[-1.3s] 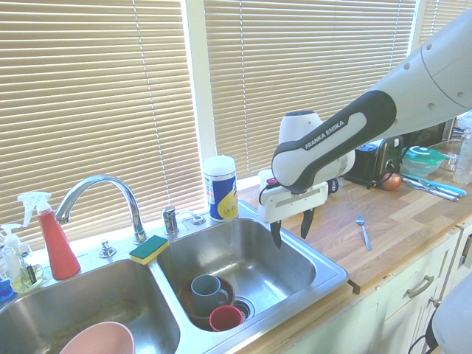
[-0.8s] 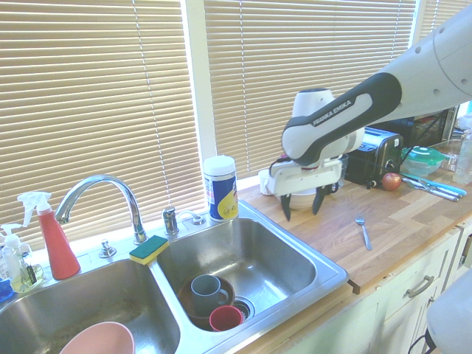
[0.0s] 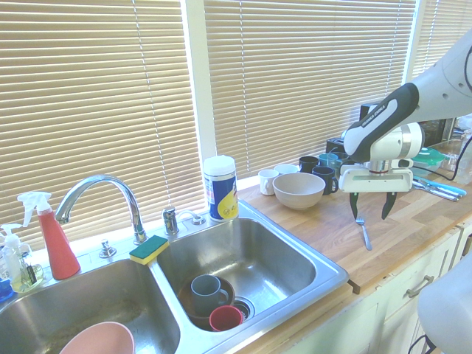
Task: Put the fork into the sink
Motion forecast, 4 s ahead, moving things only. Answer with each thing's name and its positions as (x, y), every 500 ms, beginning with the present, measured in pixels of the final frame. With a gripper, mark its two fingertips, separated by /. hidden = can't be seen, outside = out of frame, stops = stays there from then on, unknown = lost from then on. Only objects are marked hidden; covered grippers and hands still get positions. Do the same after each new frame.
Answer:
silver fork: (364, 233) (364, 233) (364, 233) (365, 233) (358, 220) (345, 195) (303, 205) (257, 246) (254, 273)
robot gripper: (355, 220)/(383, 219) (357, 228)/(381, 228) (359, 231)/(377, 231) (362, 232)/(370, 232) (356, 219)/(360, 219) (343, 194)/(346, 194) (301, 206)/(304, 205) (255, 247)/(258, 246) (251, 274)/(254, 272)

